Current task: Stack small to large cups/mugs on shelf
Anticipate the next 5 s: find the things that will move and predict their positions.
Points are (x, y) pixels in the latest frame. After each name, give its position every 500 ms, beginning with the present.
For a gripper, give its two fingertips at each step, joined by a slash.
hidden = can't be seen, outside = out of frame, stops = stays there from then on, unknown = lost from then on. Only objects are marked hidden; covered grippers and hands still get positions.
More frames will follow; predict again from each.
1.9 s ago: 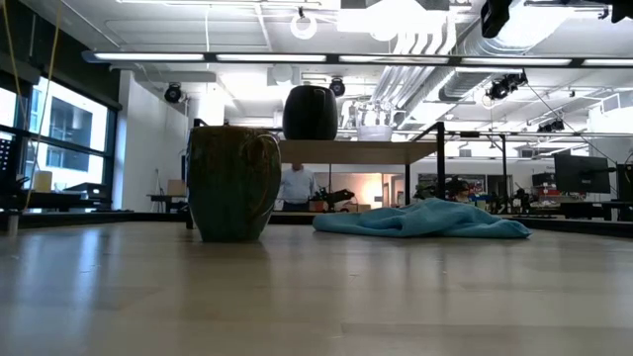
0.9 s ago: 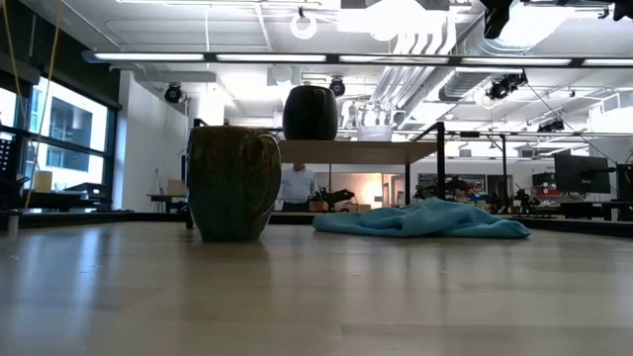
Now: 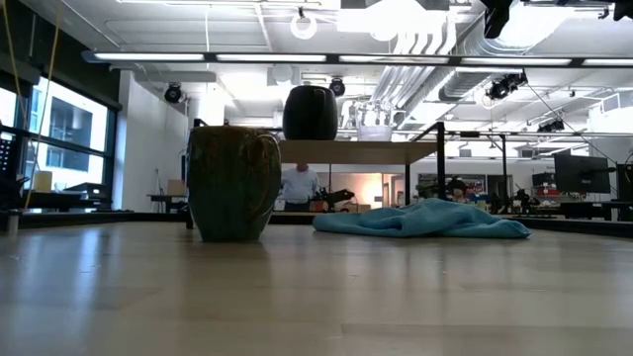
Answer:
robot's left gripper: outside outside outside (223, 49)/(226, 19) (224, 88)/(233, 66) (208, 103)/(218, 87) (213, 112)/(221, 100) (217, 125)/(226, 114) (219, 131)/(227, 122) (213, 136)/(222, 127) (211, 152)/(220, 145)
robot's right gripper: outside outside outside outside outside outside outside outside/(437, 7) stops

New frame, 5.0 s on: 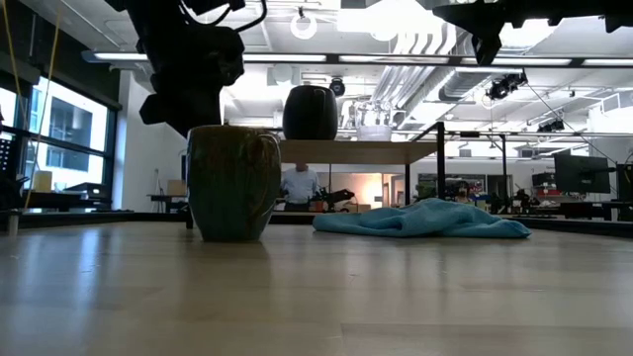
green-brown glazed mug: (233, 183) (233, 183) (227, 181) (219, 179) (219, 179) (225, 180) (224, 179) (222, 174) (218, 149) (228, 117) (241, 84)
robot's left gripper: (211, 152)/(220, 145) (210, 153)/(220, 145) (199, 156)/(210, 149) (200, 155)/(207, 150) (204, 153)/(206, 151) (215, 146)/(219, 143) (212, 161)/(215, 158) (213, 164)/(214, 163) (215, 146)/(216, 145) (223, 109)/(225, 108) (234, 81)/(235, 80)

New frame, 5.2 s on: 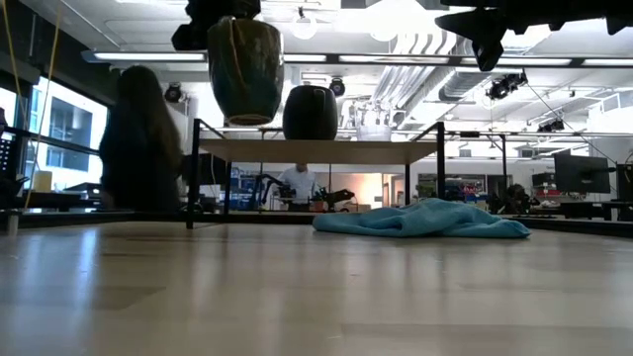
green-brown glazed mug: (246, 71) (244, 64) (246, 78) (247, 85) (249, 93) (250, 102) (248, 109) stops
robot's left gripper: (236, 72)/(237, 71) (234, 60)/(235, 59) (243, 72)/(243, 72) (241, 77)/(242, 77) (241, 86)/(242, 85) (247, 99)/(247, 98) (243, 103)/(243, 102) (244, 103)/(244, 102) (244, 103)/(245, 102) (243, 107)/(243, 107) (243, 108)/(246, 107)
robot's right gripper: (441, 1)/(435, 19) (441, 2)/(435, 20) (441, 2)/(435, 21) (441, 5)/(436, 24) (441, 7)/(436, 25) (441, 9)/(436, 27) (441, 11)/(436, 30) stops

